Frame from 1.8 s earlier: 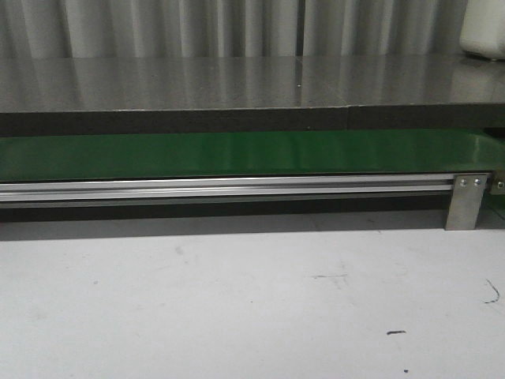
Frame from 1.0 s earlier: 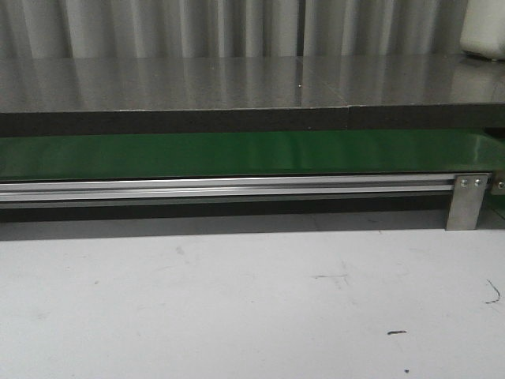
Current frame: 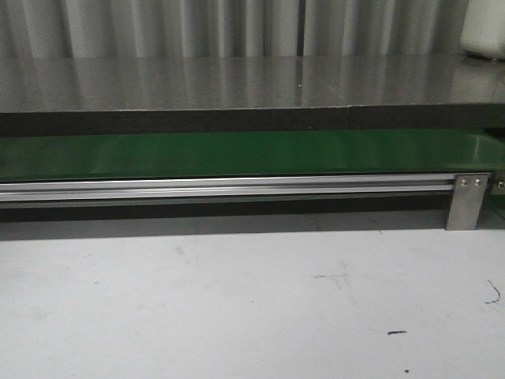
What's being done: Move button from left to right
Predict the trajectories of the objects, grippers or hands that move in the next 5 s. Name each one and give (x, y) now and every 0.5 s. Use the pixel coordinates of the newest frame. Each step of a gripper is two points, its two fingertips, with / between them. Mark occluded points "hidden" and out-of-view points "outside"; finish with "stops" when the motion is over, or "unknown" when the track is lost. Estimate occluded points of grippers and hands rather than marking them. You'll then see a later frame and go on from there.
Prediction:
black push button with orange cap: hidden hidden (7, 149) (28, 149) (61, 149) (99, 148) (136, 148) (173, 147) (209, 146) (247, 145) (281, 144)

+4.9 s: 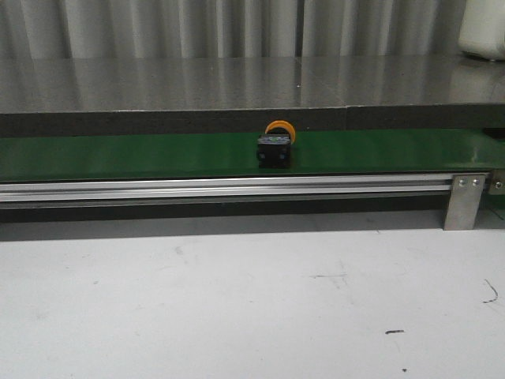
black push button with orange cap: (276, 144) (310, 143) (346, 142) (381, 141) (419, 140) (424, 140) hidden hidden hidden hidden hidden
black robot gripper: outside outside outside (421, 103)/(492, 105) (389, 142)/(453, 145) (404, 151)/(441, 148) outside outside outside outside outside

